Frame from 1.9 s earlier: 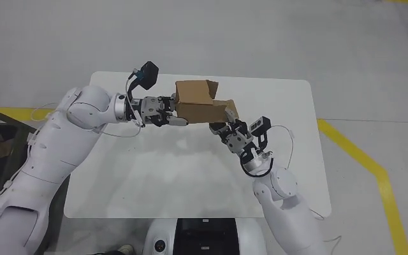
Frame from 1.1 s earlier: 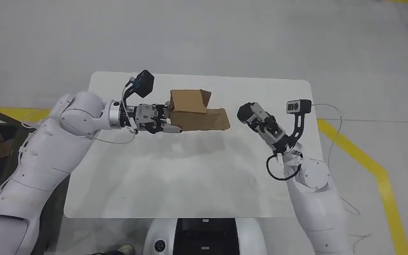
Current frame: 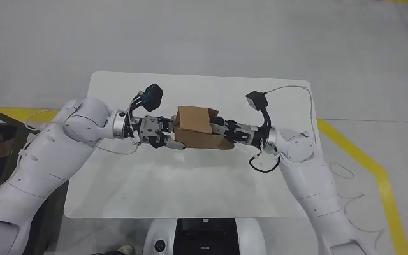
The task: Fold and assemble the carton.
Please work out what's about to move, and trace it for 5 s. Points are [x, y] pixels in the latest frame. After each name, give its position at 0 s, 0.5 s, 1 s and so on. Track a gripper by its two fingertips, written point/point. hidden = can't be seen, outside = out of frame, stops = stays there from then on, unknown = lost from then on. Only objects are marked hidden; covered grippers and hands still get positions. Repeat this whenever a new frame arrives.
brown cardboard carton: [199, 129] [203, 137] [203, 140] [203, 142] [203, 140] [202, 141] [198, 135] [196, 134] [196, 135] [193, 134] [193, 132]
robot's left gripper: [186, 125]/[184, 147] [190, 132]/[187, 155] [191, 134]/[188, 157] [192, 133]/[188, 155] [191, 131]/[187, 153] [190, 130]/[185, 155] [187, 114]/[177, 151] [172, 91]/[159, 126] [174, 95]/[167, 129] [177, 98]/[173, 134] [180, 96]/[177, 133]
robot's right gripper: [207, 126]/[207, 126] [197, 136]/[197, 136] [189, 145]/[188, 145] [181, 144]/[181, 144] [189, 143]/[189, 143] [182, 142]/[182, 142] [180, 133]/[180, 133] [187, 126]/[187, 125] [181, 132]/[181, 132] [179, 132]/[178, 132] [177, 129]/[177, 129]

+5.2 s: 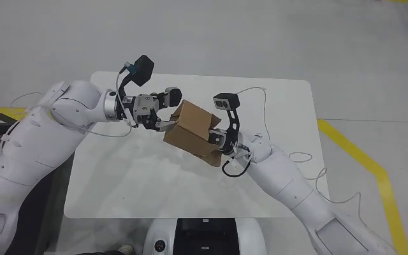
brown cardboard carton: [193, 131] [194, 129] [196, 130] [196, 135] [197, 134] [197, 133] [197, 135] [197, 138] stops
robot's left gripper: [181, 96]/[178, 132] [176, 87]/[173, 124] [176, 97]/[167, 136] [185, 110]/[177, 149] [188, 110]/[180, 149] [182, 102]/[175, 139] [187, 104]/[181, 141] [193, 114]/[190, 136] [193, 113]/[189, 139] [191, 113]/[188, 136] [192, 114]/[189, 139]
robot's right gripper: [177, 129]/[177, 129] [182, 124]/[181, 124] [186, 124]/[186, 123] [179, 132]/[179, 132] [178, 131]/[178, 130] [184, 127]/[184, 127] [178, 131]/[178, 131] [176, 131]/[176, 131] [171, 134]/[171, 134] [176, 135]/[176, 135] [172, 135]/[172, 135]

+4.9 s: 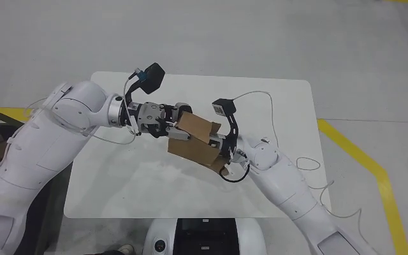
brown cardboard carton: [196, 140] [197, 140] [199, 137] [195, 137] [193, 139] [192, 139] [188, 132] [177, 122] [171, 113] [175, 117] [180, 124]
robot's left gripper: [192, 114]/[188, 138] [187, 105]/[180, 142] [181, 105]/[174, 142] [183, 110]/[178, 149] [183, 113]/[179, 150] [185, 118]/[182, 143] [177, 112]/[175, 136] [165, 103]/[164, 126] [159, 94]/[160, 117] [165, 98]/[165, 122] [166, 99]/[165, 129]
robot's right gripper: [173, 135]/[173, 135] [177, 134]/[177, 134] [180, 130]/[180, 130] [172, 137]/[172, 136] [169, 138]/[169, 138] [168, 138]/[168, 138] [173, 131]/[173, 131] [192, 117]/[192, 117] [195, 121]/[195, 121] [184, 120]/[184, 120] [202, 100]/[202, 100]

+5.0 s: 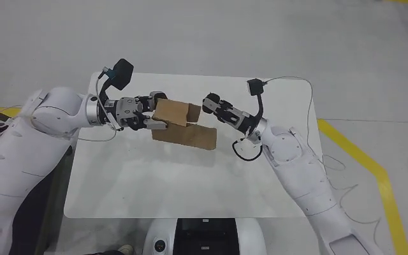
brown cardboard carton: [180, 124] [173, 149] [169, 164] [169, 164] [170, 163] [172, 160] [176, 153] [180, 147] [183, 140] [184, 134] [186, 135]
robot's left gripper: [166, 99]/[165, 129] [165, 98]/[165, 126] [150, 90]/[151, 119] [150, 101]/[151, 130] [144, 96]/[146, 126] [143, 96]/[145, 126] [146, 100]/[148, 131] [148, 101]/[149, 134] [155, 108]/[156, 147] [164, 104]/[165, 148] [169, 109]/[168, 153]
robot's right gripper: [202, 100]/[202, 100] [201, 102]/[201, 102] [192, 138]/[193, 137] [181, 155]/[189, 141] [177, 164]/[184, 148] [183, 149]/[183, 148] [193, 132]/[193, 131] [195, 127]/[195, 127] [197, 125]/[197, 125] [193, 121]/[193, 120] [195, 122]/[195, 122]

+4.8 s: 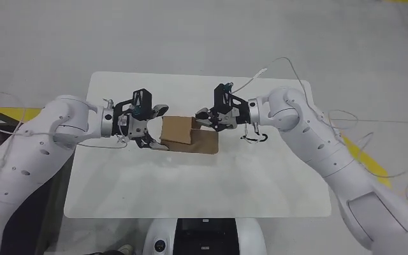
robot's left gripper: [167, 108]/[167, 152] [171, 112]/[170, 154] [175, 118]/[173, 150] [174, 119]/[173, 145] [173, 119]/[171, 144] [168, 112]/[167, 138] [167, 112]/[166, 138] [167, 113]/[166, 139] [166, 112]/[164, 139] [165, 112]/[163, 139] [167, 116]/[165, 143]
robot's right gripper: [195, 121]/[195, 121] [196, 122]/[196, 121] [197, 122]/[197, 121] [196, 121]/[196, 121] [203, 130]/[204, 99] [206, 146]/[205, 105] [196, 137]/[195, 118] [190, 132]/[190, 131] [202, 124]/[202, 124] [218, 126]/[218, 126] [201, 133]/[201, 133]

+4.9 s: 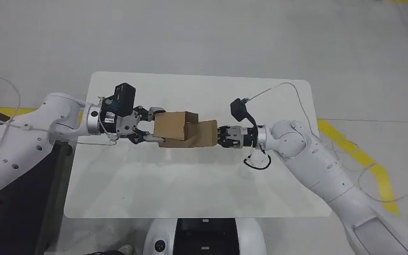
robot's left gripper: [166, 114]/[164, 141] [169, 119]/[166, 146] [166, 117]/[164, 143] [168, 122]/[165, 149] [168, 121]/[165, 148] [169, 120]/[166, 147] [169, 118]/[166, 146] [166, 115]/[164, 142] [169, 118]/[166, 145] [167, 117]/[164, 144] [165, 117]/[163, 144]
robot's right gripper: [202, 137]/[202, 136] [195, 135]/[195, 135] [202, 129]/[202, 129] [204, 117]/[204, 117] [190, 128]/[190, 128] [185, 129]/[185, 129] [198, 124]/[198, 123] [200, 143]/[200, 142] [186, 142]/[186, 141] [219, 122]/[219, 121] [221, 126]/[221, 126]

